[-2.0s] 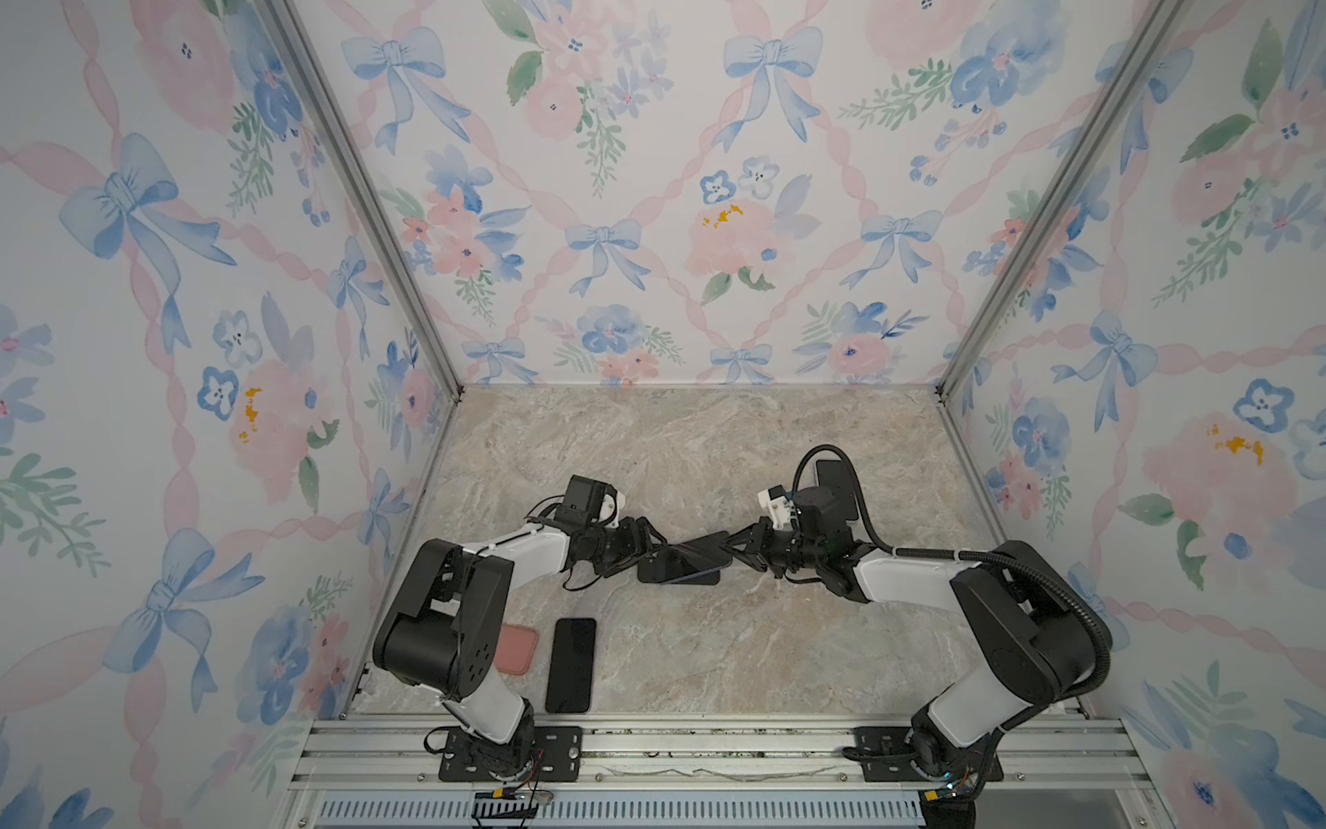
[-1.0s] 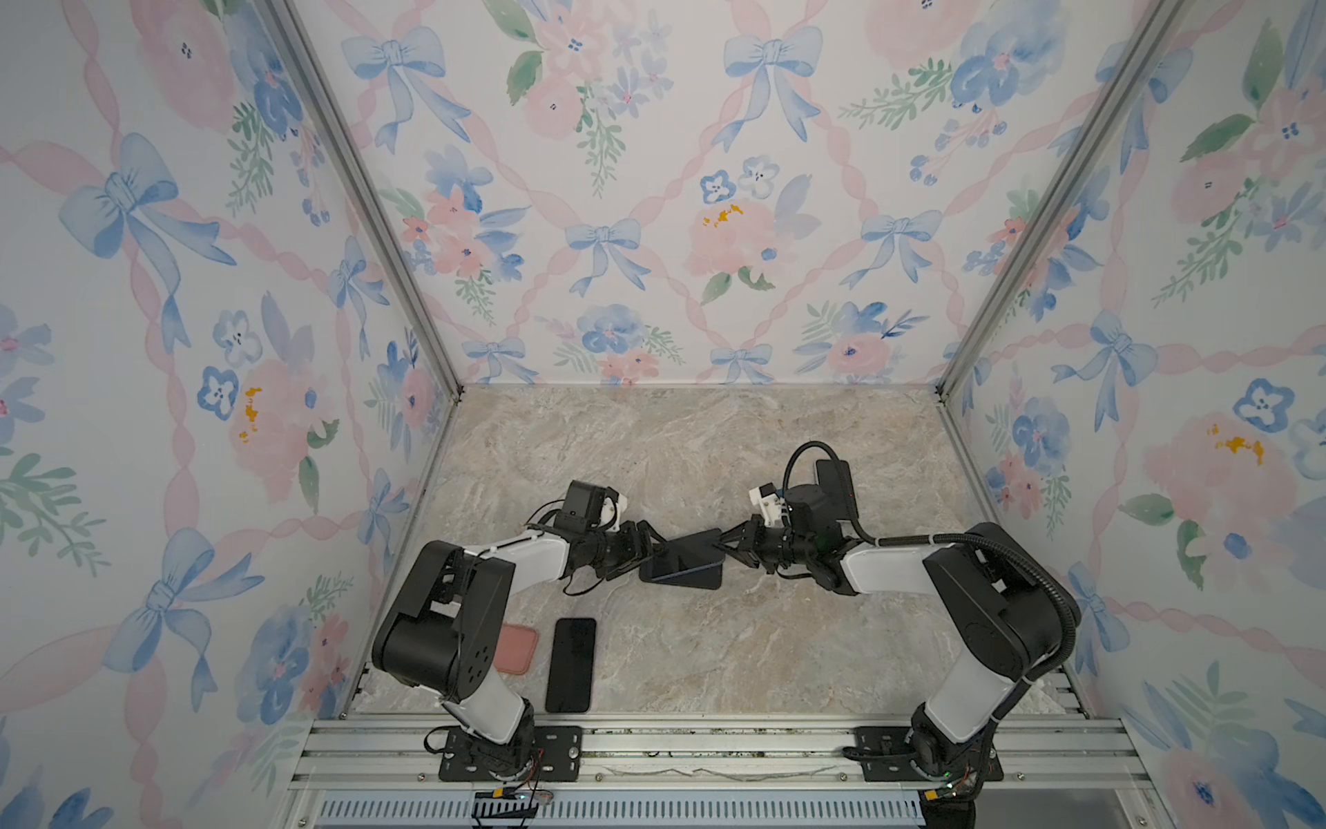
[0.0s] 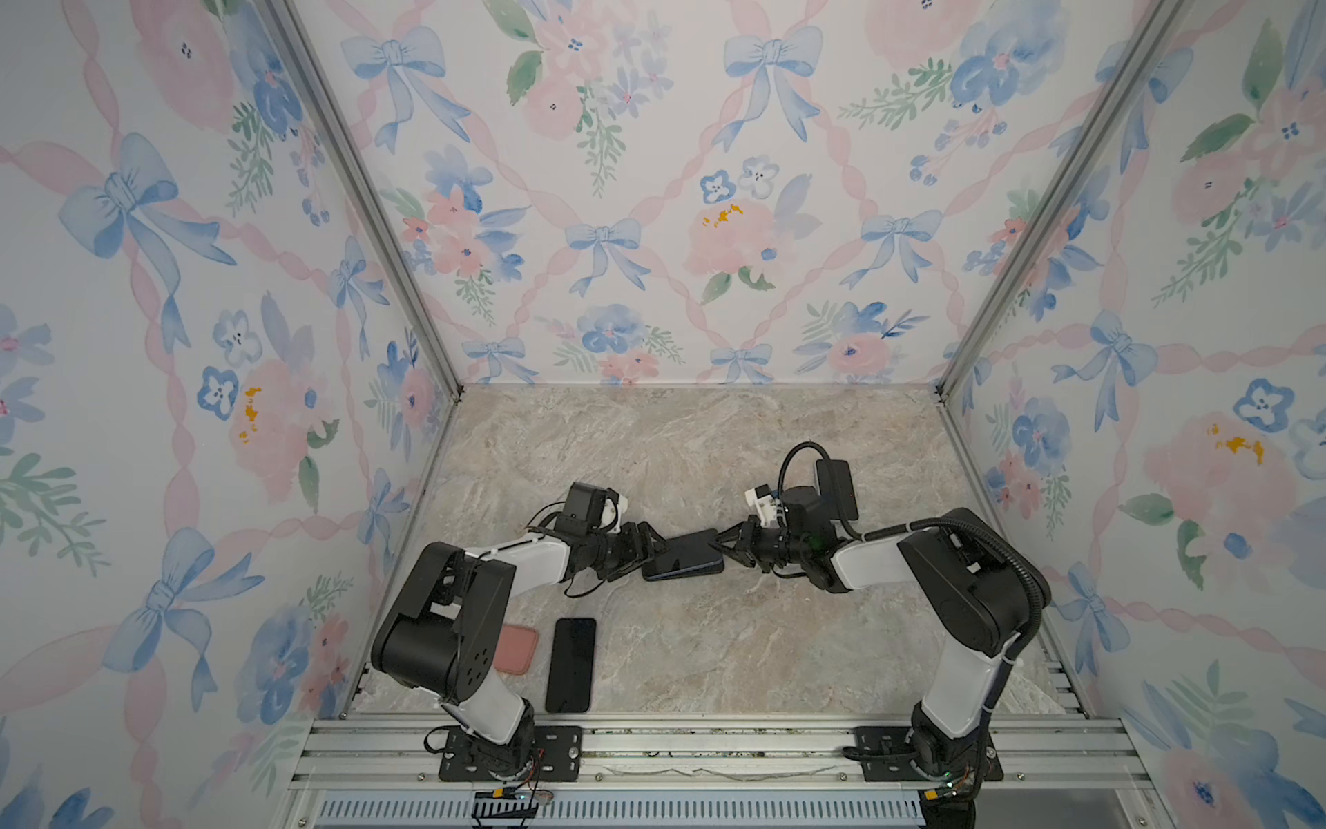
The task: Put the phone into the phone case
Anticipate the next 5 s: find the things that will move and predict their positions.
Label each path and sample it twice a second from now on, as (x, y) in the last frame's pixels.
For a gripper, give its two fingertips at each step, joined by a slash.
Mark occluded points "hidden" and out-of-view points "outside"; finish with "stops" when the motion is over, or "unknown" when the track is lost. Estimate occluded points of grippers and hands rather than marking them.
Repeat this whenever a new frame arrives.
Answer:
black phone: (686, 551) (684, 550) (684, 549) (680, 551) (677, 553) (675, 554) (675, 558) (681, 561) (695, 568) (715, 573) (730, 578)
black phone case: (684, 560) (682, 557) (682, 555) (677, 558) (677, 558) (675, 558) (675, 560) (681, 563) (695, 569) (715, 575) (730, 579)
robot's left gripper: (644, 563)/(669, 548) (643, 563)/(669, 548) (643, 563)/(668, 549) (639, 572)/(657, 563) (639, 574)/(650, 568) (638, 575)/(648, 570) (638, 575)/(642, 573) (640, 577)/(642, 576) (643, 581)/(649, 578) (644, 578)/(654, 572) (648, 574)/(668, 565)
robot's right gripper: (709, 543)/(711, 545) (706, 539)/(708, 540) (707, 539)/(709, 540) (702, 541)/(705, 542) (702, 544)/(706, 546) (700, 546)/(705, 549) (697, 548)/(706, 551) (698, 552)/(711, 555) (708, 561)/(730, 564) (721, 568)/(751, 568) (727, 576)/(766, 572)

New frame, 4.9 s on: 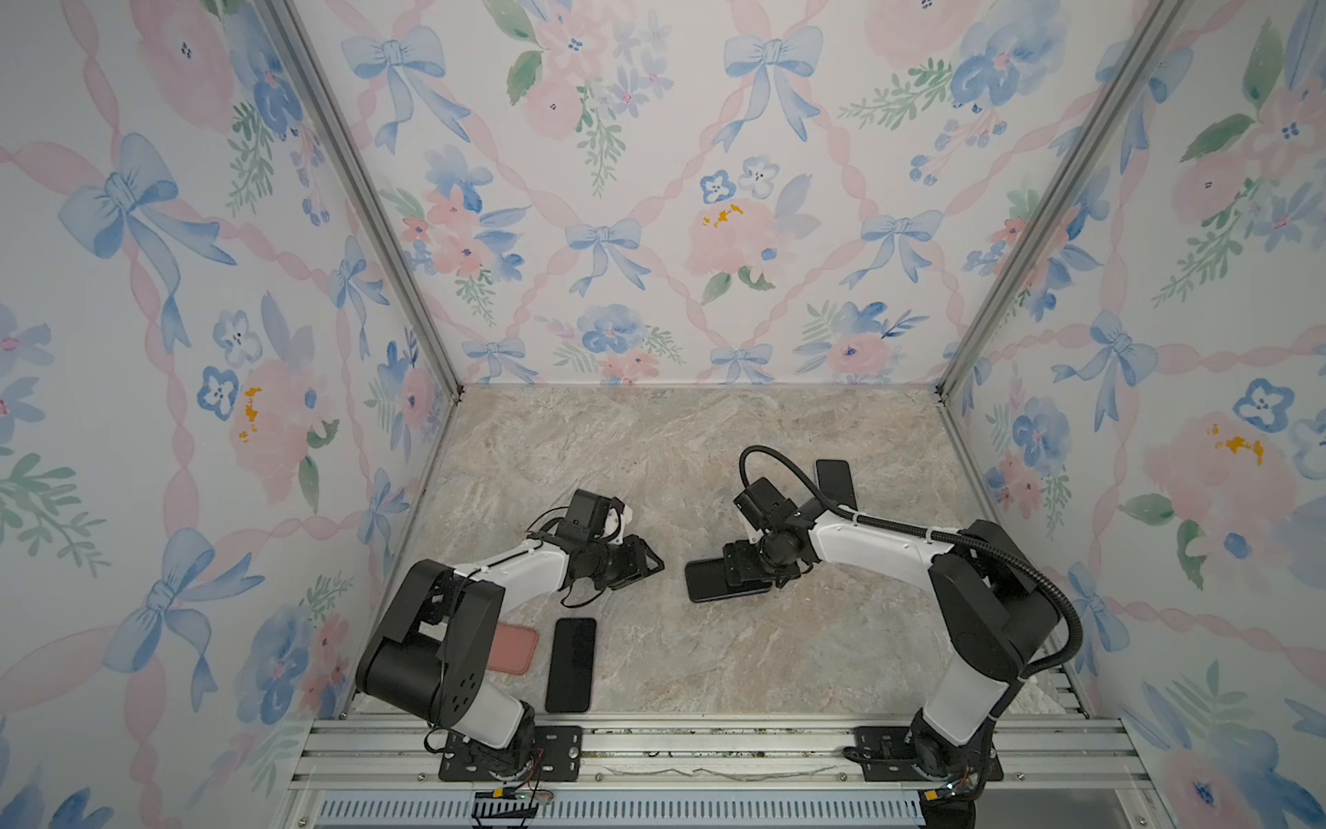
robot's left gripper: (648, 573)/(663, 567) (659, 576)/(682, 568) (669, 588)/(693, 580) (686, 583)/(704, 578) (687, 585)/(704, 580) (688, 585)/(703, 580) (687, 584)/(702, 580) (687, 582)/(699, 578) (686, 570)/(699, 566) (707, 541)/(720, 538) (687, 568)/(708, 563)
robot's right gripper: (725, 576)/(764, 572) (733, 577)/(772, 571) (741, 572)/(780, 567) (753, 579)/(773, 578) (753, 580)/(768, 579) (754, 580)/(766, 580) (753, 581)/(764, 582) (752, 579)/(763, 579) (747, 579)/(772, 579) (756, 555)/(781, 555) (743, 558)/(767, 558)

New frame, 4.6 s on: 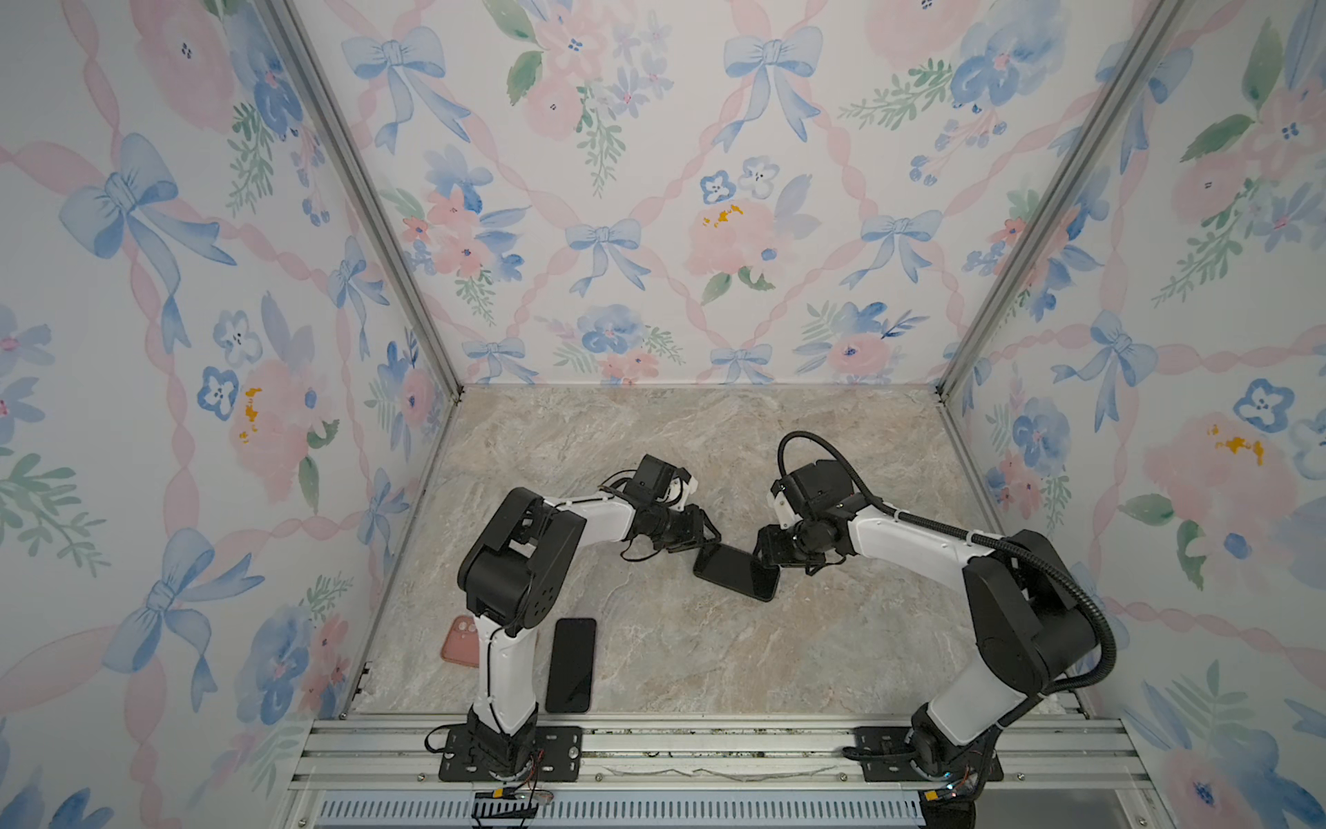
robot's left gripper: (705, 543)/(720, 539) (685, 574)/(707, 569) (699, 582)/(721, 578) (726, 556)/(745, 553) (732, 553)/(751, 550) (717, 568)/(737, 564) (723, 574)/(740, 572) (725, 577)/(741, 574) (725, 577)/(741, 574) (715, 595)/(730, 592) (720, 609)/(733, 606)
robot's right gripper: (755, 557)/(780, 557) (742, 559)/(765, 558) (740, 575)/(762, 574) (744, 582)/(763, 582) (757, 570)/(776, 573) (762, 560)/(780, 564) (761, 552)/(777, 555) (759, 564)/(767, 567) (759, 561)/(763, 562) (758, 554)/(769, 557) (763, 602)/(778, 605)

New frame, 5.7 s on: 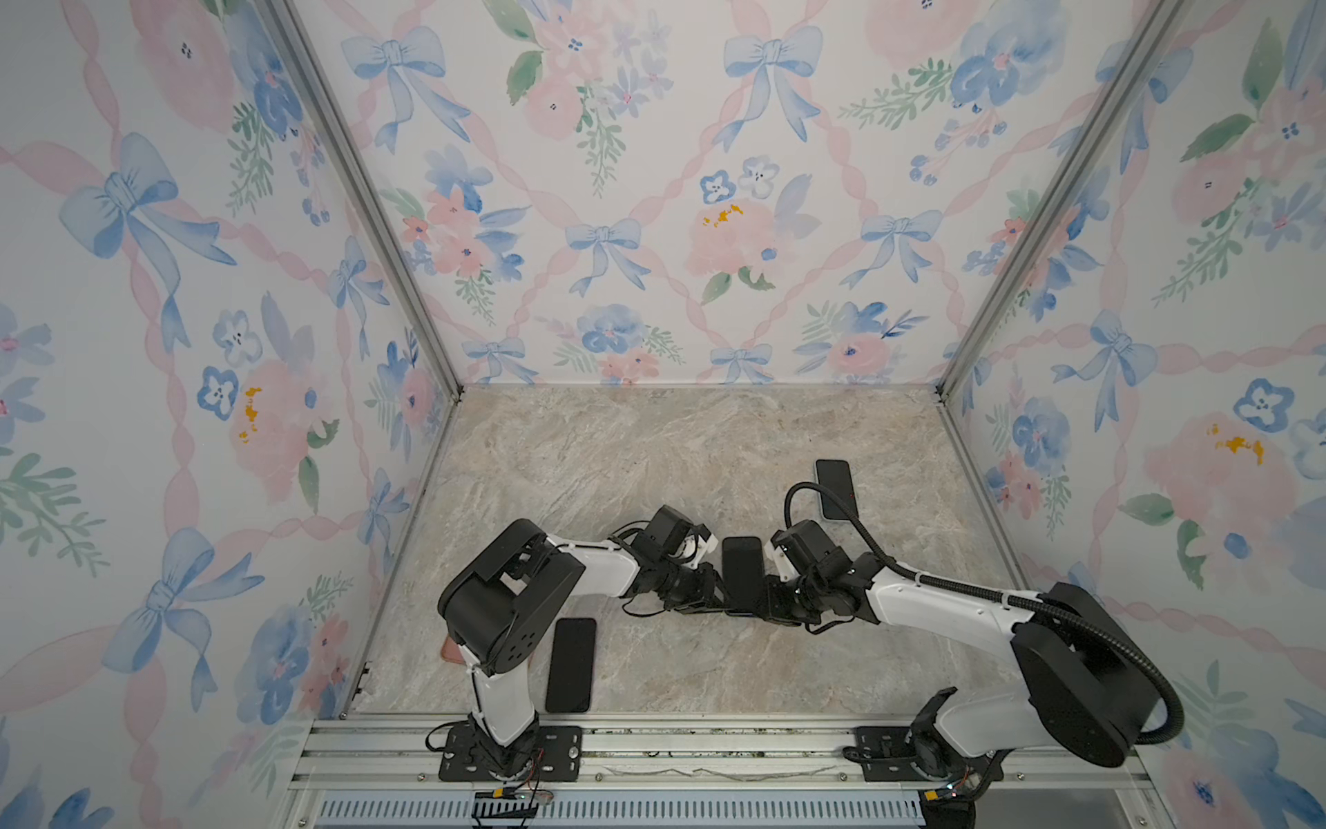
robot's left gripper: (724, 609)/(735, 606) (725, 609)/(736, 606) (725, 609)/(736, 606) (725, 609)/(736, 606) (721, 608)/(733, 605) (724, 607)/(736, 604) (726, 606)/(738, 604) (723, 600)/(738, 598) (726, 551)/(743, 549) stops
robot's right gripper: (753, 612)/(757, 613) (769, 607)/(777, 608) (763, 608)/(770, 609) (761, 609)/(766, 610) (766, 604)/(774, 605) (756, 605)/(770, 607) (757, 607)/(766, 608) (760, 604)/(770, 606) (755, 548)/(771, 551) stops

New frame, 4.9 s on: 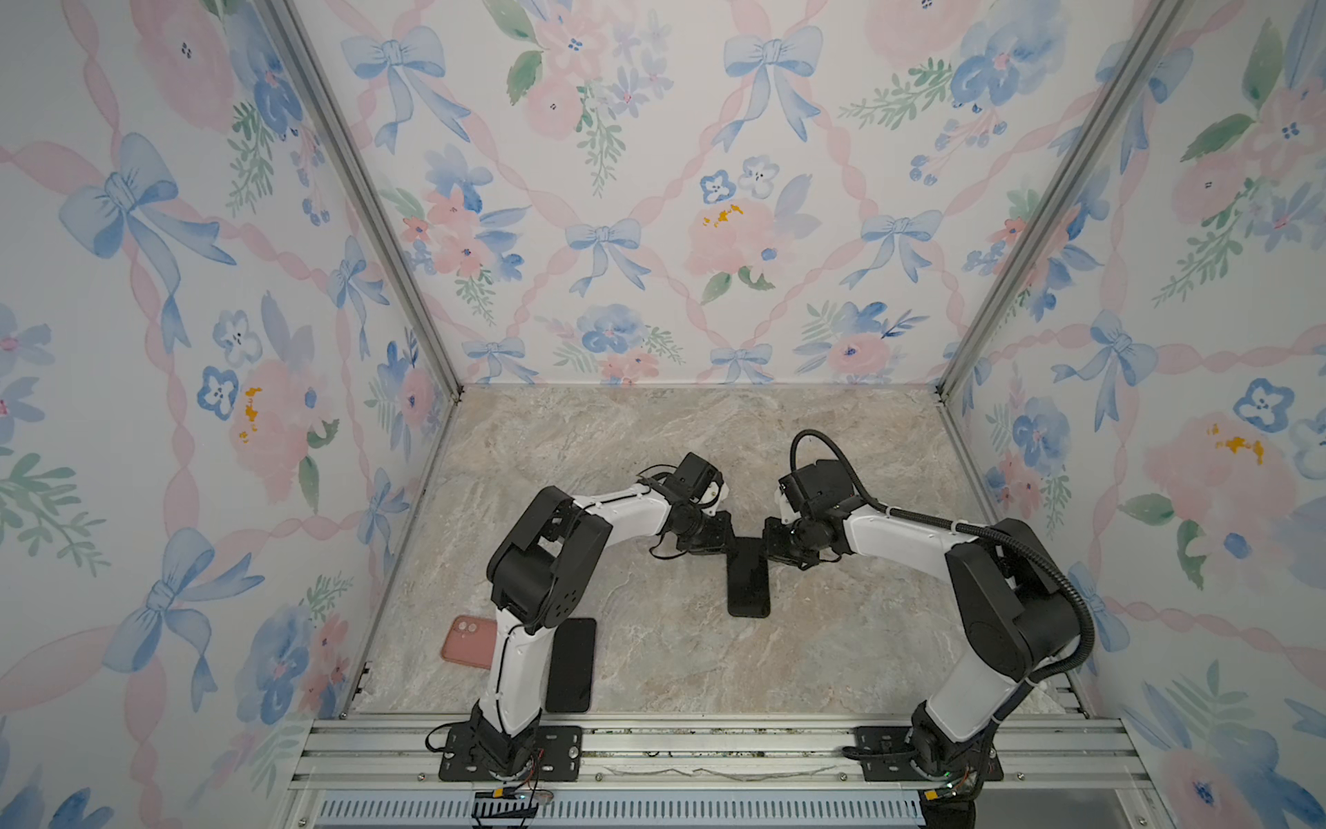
black phone: (748, 576) (748, 576) (748, 576) (749, 576) (764, 560) (800, 520) (792, 501) stops
black phone case: (748, 576) (748, 576) (748, 576) (749, 576) (764, 560) (800, 520) (792, 501) stops
robot's left gripper: (729, 551)/(740, 550) (705, 553)/(727, 551) (678, 559)/(713, 555) (676, 559)/(711, 555) (676, 559)/(712, 555) (680, 550)/(716, 546) (682, 550)/(718, 546) (681, 550)/(717, 545) (678, 551)/(713, 545) (661, 546)/(696, 539) (612, 541)/(647, 529)
robot's right gripper: (758, 552)/(766, 553) (734, 563)/(771, 566) (723, 571)/(770, 574) (729, 576)/(767, 577) (736, 571)/(774, 571) (781, 516)/(818, 518) (775, 492)/(809, 492) (773, 494)/(807, 495) (772, 493)/(807, 493) (775, 488)/(816, 487) (779, 490)/(823, 488)

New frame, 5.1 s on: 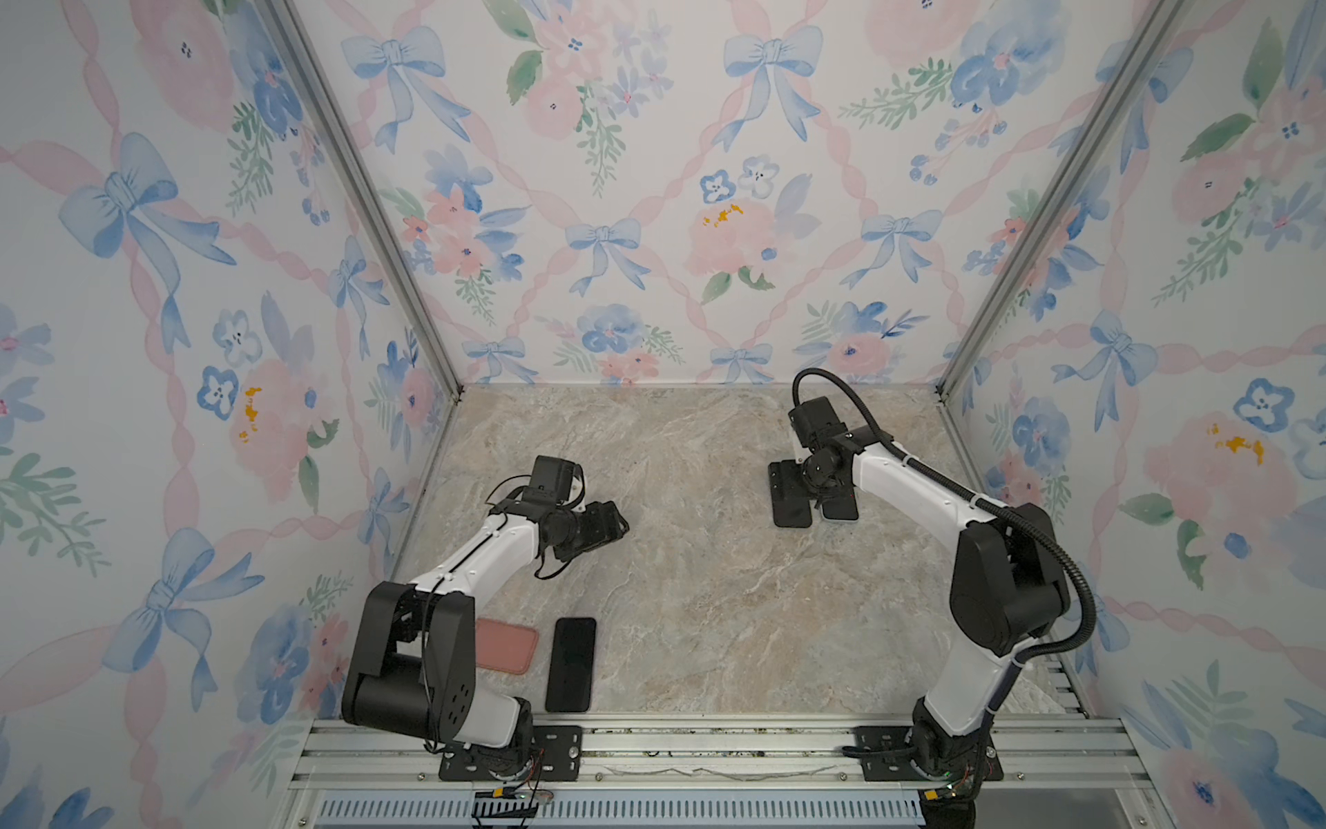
pink phone case: (497, 645) (497, 645) (497, 645) (497, 645) (495, 644) (495, 635) (495, 613) stops
robot's left gripper: (593, 543)/(627, 528) (534, 586)/(565, 557) (500, 618)/(530, 584) (500, 633)/(521, 604) (505, 632)/(511, 624) (508, 619)/(509, 618) (512, 594)/(513, 594) stops
robot's right gripper: (772, 491)/(815, 488) (701, 528)/(741, 517) (655, 573)/(692, 556) (638, 581)/(672, 563) (621, 598)/(654, 575) (598, 632)/(629, 593) (562, 697)/(568, 644) (539, 718)/(531, 674) stops

